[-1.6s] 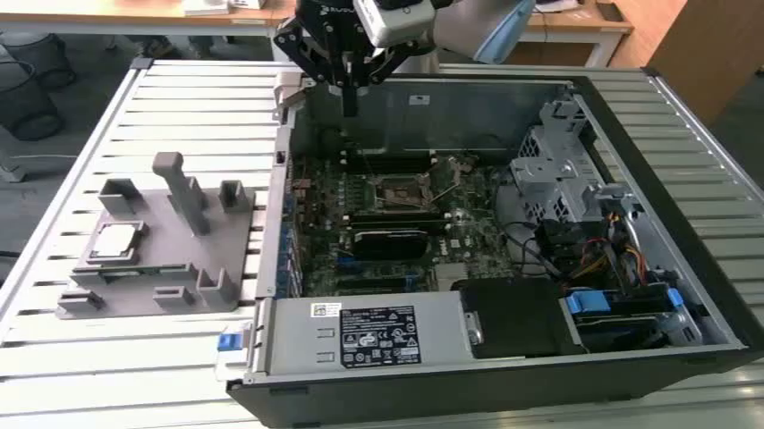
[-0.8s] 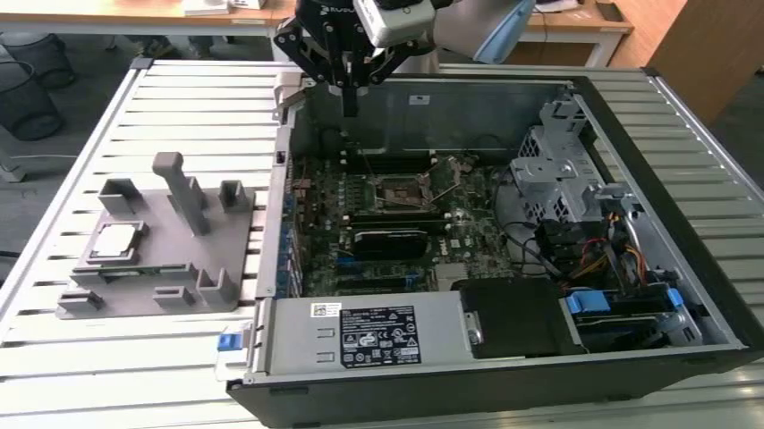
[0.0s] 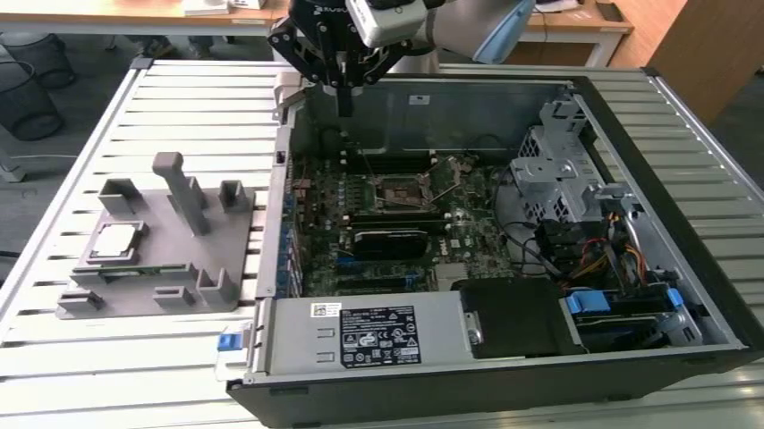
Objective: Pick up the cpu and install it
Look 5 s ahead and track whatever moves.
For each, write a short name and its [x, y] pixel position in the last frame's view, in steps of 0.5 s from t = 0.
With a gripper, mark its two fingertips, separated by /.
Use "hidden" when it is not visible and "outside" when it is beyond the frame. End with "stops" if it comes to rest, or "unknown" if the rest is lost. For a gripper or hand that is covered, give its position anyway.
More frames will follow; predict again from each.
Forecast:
gripper: [347, 119]/[346, 119] [339, 119]/[339, 119] [333, 119]/[333, 119] [331, 119]/[330, 119] [328, 119]/[327, 119] [325, 120]/[325, 120] [323, 120]/[323, 120] [321, 120]/[321, 120] [320, 120]/[319, 120] stops

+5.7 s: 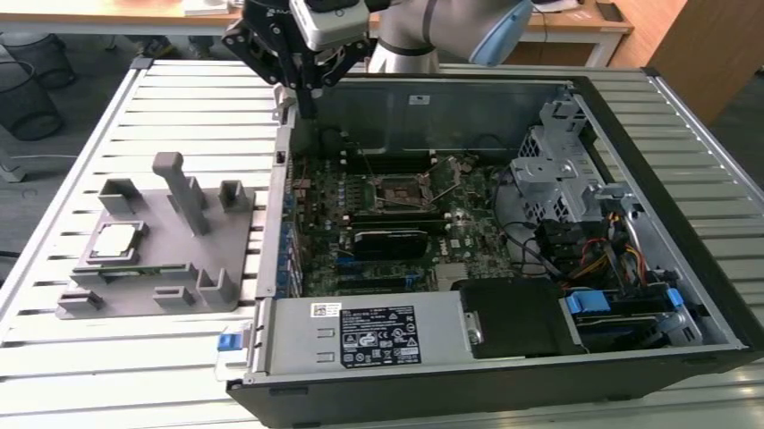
gripper: [310, 121]/[310, 121] [307, 122]/[307, 122] [304, 122]/[304, 122] [301, 122]/[300, 122] [297, 123]/[297, 123] [293, 123]/[293, 123] [289, 123]/[289, 123] [286, 123]/[285, 123] [282, 124]/[281, 124] [278, 124]/[277, 124] [274, 124]/[273, 124]

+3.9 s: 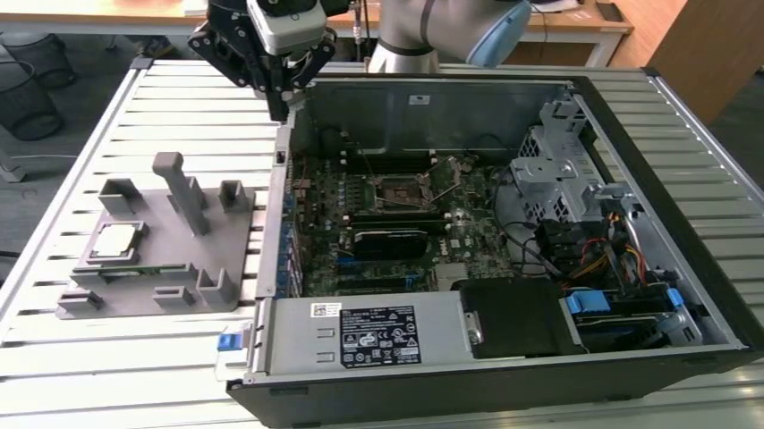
gripper: [283, 124]/[282, 124] [279, 124]/[278, 124] [275, 124]/[274, 124] [270, 125]/[270, 125] [265, 125]/[265, 125] [261, 125]/[260, 125] [256, 126]/[256, 126] [252, 126]/[251, 126] [248, 128]/[247, 128] [244, 131]/[243, 130] [239, 133]/[239, 133]

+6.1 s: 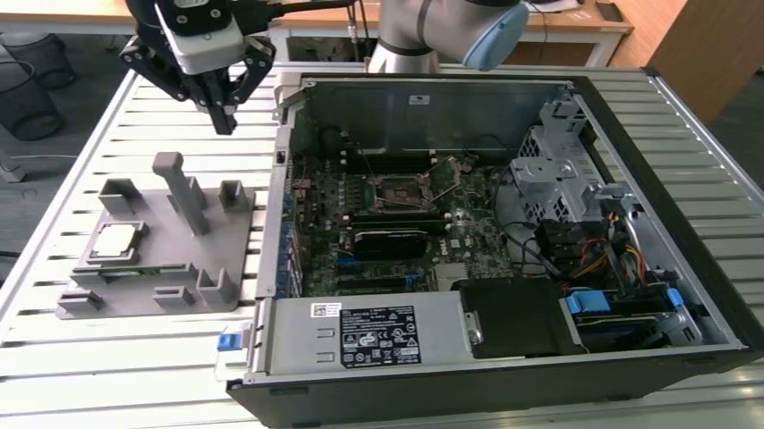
gripper: [230, 137]/[229, 137] [222, 137]/[221, 137] [211, 138]/[211, 138] [201, 138]/[200, 138] [193, 138]/[192, 138] [186, 138]/[186, 138] [179, 139]/[179, 139] [173, 139]/[172, 139] [166, 139]/[165, 139] [159, 139]/[158, 139] [152, 140]/[151, 140]

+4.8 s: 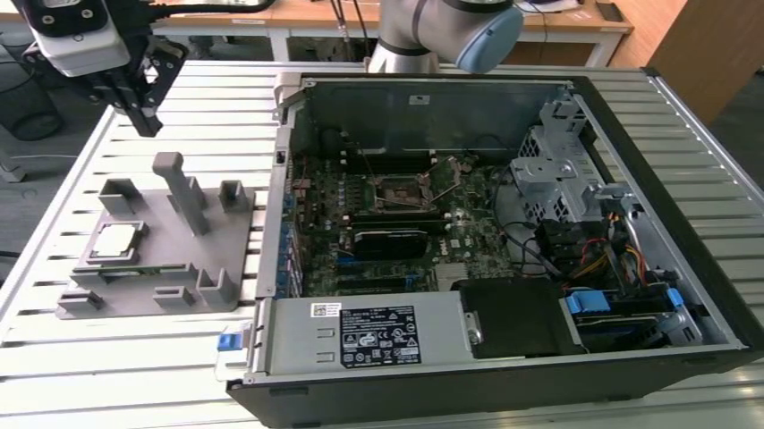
gripper: [155, 139]/[154, 139] [147, 140]/[146, 140] [138, 140]/[137, 140] [126, 140]/[126, 140] [112, 140]/[111, 140] [99, 141]/[99, 141] [81, 141]/[81, 141] [69, 141]/[69, 141] [57, 142]/[57, 142] [47, 142]/[47, 142] [37, 143]/[36, 143]

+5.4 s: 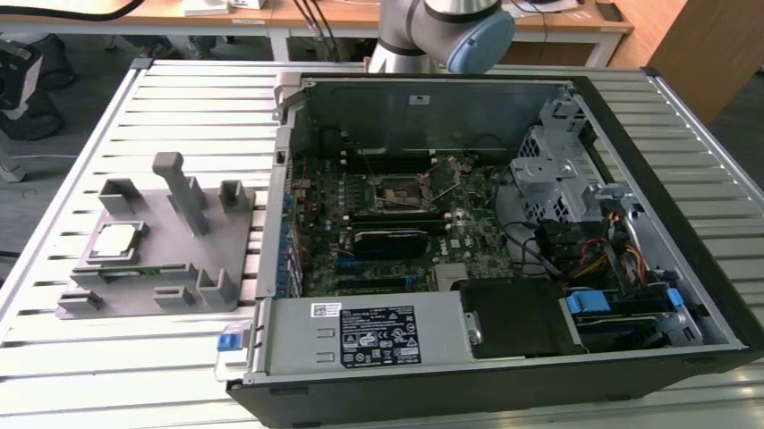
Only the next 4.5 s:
gripper: [29, 143]/[29, 143] [22, 144]/[22, 144] [21, 145]/[21, 145] [25, 149]/[24, 149] [30, 152]/[30, 152] [31, 156]/[30, 156] [29, 158]/[29, 158] [33, 163]/[32, 163] [37, 167]/[36, 167] [40, 171]/[39, 171]

